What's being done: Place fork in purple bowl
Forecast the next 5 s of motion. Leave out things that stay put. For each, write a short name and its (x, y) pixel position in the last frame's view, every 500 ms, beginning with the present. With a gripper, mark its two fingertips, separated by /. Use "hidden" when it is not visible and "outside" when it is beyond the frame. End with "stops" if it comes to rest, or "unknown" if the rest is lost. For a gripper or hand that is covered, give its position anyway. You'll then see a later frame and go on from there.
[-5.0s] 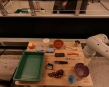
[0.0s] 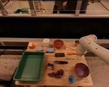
robot's right gripper: (78, 62)/(74, 50) (79, 62)/(75, 51) (77, 62)/(74, 51) (77, 62)/(74, 51) (77, 62)/(74, 51) (77, 62)/(74, 51) (76, 62)/(73, 51) (75, 61)/(71, 51) (73, 60)/(71, 50) (73, 61)/(71, 51) (73, 61)/(71, 52)

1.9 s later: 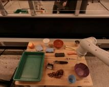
robot's right gripper: (77, 62)/(74, 51) (77, 62)/(74, 51) (77, 62)/(73, 51) (75, 61)/(72, 51) (74, 60)/(71, 50) (73, 61)/(71, 51) (73, 61)/(71, 52) (73, 62)/(71, 53) (73, 61)/(72, 54) (73, 61)/(71, 54) (72, 60)/(71, 55)

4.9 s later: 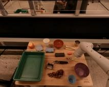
metal fork: (73, 59) (73, 59) (73, 59) (73, 59) (73, 59) (75, 57) (77, 56) (80, 57) (84, 61) (86, 64) (86, 65)
robot's right gripper: (72, 60)/(71, 55) (72, 60)/(71, 56) (72, 60)/(71, 56) (72, 61)/(71, 56) (72, 59)/(72, 58) (73, 56)/(73, 56) (76, 55)/(76, 54) (80, 57)/(80, 56) (84, 61)/(83, 60) (86, 64)/(85, 63) (87, 65)/(86, 64)

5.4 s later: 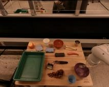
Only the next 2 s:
robot's right gripper: (87, 65)/(87, 64) (88, 66)/(87, 65) (88, 66)/(87, 65) (87, 66)/(87, 64) (88, 70)/(85, 61)

